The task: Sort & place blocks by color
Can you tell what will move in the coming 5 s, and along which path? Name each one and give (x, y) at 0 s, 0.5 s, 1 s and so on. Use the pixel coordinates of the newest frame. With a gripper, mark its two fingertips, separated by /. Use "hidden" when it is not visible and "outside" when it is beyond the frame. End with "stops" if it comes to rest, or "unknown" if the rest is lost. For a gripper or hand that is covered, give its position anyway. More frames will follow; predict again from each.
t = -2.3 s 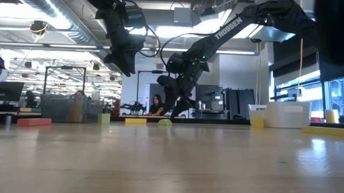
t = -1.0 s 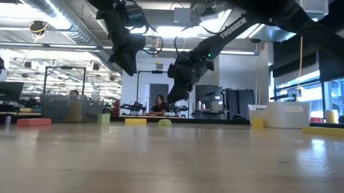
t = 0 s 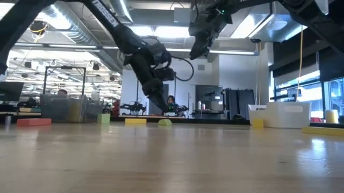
green half-round block: (165, 122) (160, 122) (129, 122) (112, 121) (108, 121) stops
robot's left gripper: (168, 110)/(168, 110) (162, 120)/(163, 119) (133, 118)/(133, 116) (130, 94)/(128, 93) (111, 91)/(115, 90) (109, 91)/(116, 91) (106, 92)/(115, 93) (106, 106)/(120, 107) (103, 119)/(118, 119) (101, 126)/(116, 126) (104, 126)/(118, 126)
robot's right gripper: (190, 55)/(190, 59) (190, 55)/(190, 60) (190, 55)/(190, 60) (190, 55)/(190, 60) (186, 55)/(187, 59) (184, 54)/(185, 58) stops

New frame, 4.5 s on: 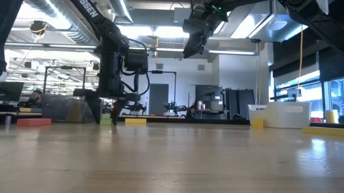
green half-round block: (107, 121) (107, 122) (113, 121) (102, 86) (91, 51) hidden hidden hidden hidden hidden hidden
robot's left gripper: (101, 126)/(116, 126) (104, 126)/(118, 126) (113, 124)/(121, 123) (114, 101)/(121, 101) (82, 53)/(87, 51) outside outside outside outside outside outside
robot's right gripper: (184, 54)/(184, 58) (182, 53)/(183, 57) (182, 53)/(182, 57) (182, 53)/(182, 57) (182, 53)/(182, 57) (178, 40)/(176, 45) (179, 39)/(177, 44) (179, 39)/(176, 44) (179, 39)/(176, 44) (177, 39)/(175, 43) (172, 34)/(170, 40)

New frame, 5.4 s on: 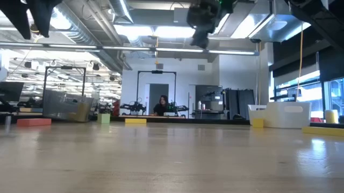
robot's left gripper: (27, 38)/(43, 38) (62, 50)/(74, 52) (65, 54)/(76, 56) (64, 56)/(76, 58) (66, 57)/(77, 58) (95, 61)/(104, 60) (129, 80)/(134, 77) (131, 108)/(136, 107) (133, 112)/(137, 112) (133, 113)/(136, 114) (132, 117)/(135, 118)
robot's right gripper: (192, 37)/(190, 44) (201, 40)/(200, 47) (169, 37)/(169, 41) (147, 72)/(147, 73) (145, 98)/(144, 99) (152, 73)/(153, 74) (174, 28)/(174, 32) (179, 33)/(179, 37) stops

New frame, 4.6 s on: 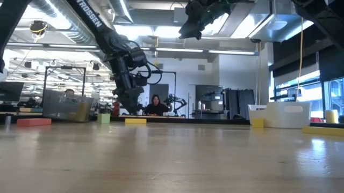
yellow rectangular block: (135, 121) (135, 121) (135, 121) (131, 101) (83, 80) (76, 102) (74, 112) stops
robot's left gripper: (133, 113)/(136, 114) (131, 119)/(134, 120) (131, 123)/(133, 124) (128, 104)/(131, 104) (81, 82)/(85, 83) (72, 86)/(78, 88) (75, 87)/(83, 89) (101, 88)/(105, 87) (109, 108)/(114, 109) (106, 111)/(110, 113) (105, 111)/(109, 113)
robot's right gripper: (179, 34)/(179, 38) (179, 34)/(179, 38) (179, 34)/(179, 38) (179, 34)/(179, 38) (179, 34)/(179, 38) (180, 35)/(180, 39) (191, 46)/(193, 50) (194, 47)/(195, 51) (191, 44)/(192, 49) stops

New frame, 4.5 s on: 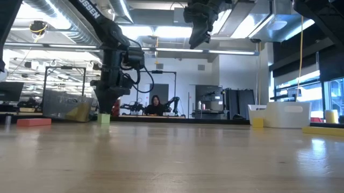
green cube: (104, 118) (103, 118) (103, 118) (103, 118) (105, 111) (107, 104) (101, 81) hidden hidden hidden hidden
robot's left gripper: (106, 111)/(110, 113) (105, 111)/(109, 113) (106, 112)/(110, 114) (103, 117)/(108, 119) (103, 118)/(107, 120) (108, 112)/(111, 113) (95, 75)/(98, 73) outside outside outside outside

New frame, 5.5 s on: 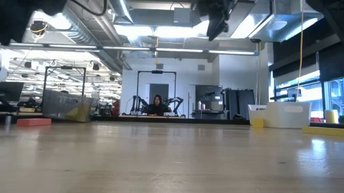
long yellow block: (325, 131) (325, 131) (325, 131) (325, 131) (325, 131) (320, 130) (307, 127) (295, 125) (252, 89) (210, 53) (192, 41)
robot's left gripper: (1, 42)/(13, 39) (31, 54)/(45, 56) (50, 64)/(62, 65) (55, 65)/(66, 67) (70, 68)/(80, 69) (72, 69)/(82, 68) (72, 69)/(82, 68) (74, 69)/(83, 68) (120, 62)/(119, 61) (167, 16)/(163, 20) (177, 33)/(170, 37)
robot's right gripper: (207, 37)/(209, 42) (227, 43)/(230, 47) (245, 58)/(248, 64) (282, 61)/(289, 64) (305, 91)/(312, 93) (324, 121)/(333, 122) (340, 136)/outside (303, 129)/(307, 129) (221, 62)/(223, 67) (204, 36)/(203, 45) (194, 43)/(193, 51)

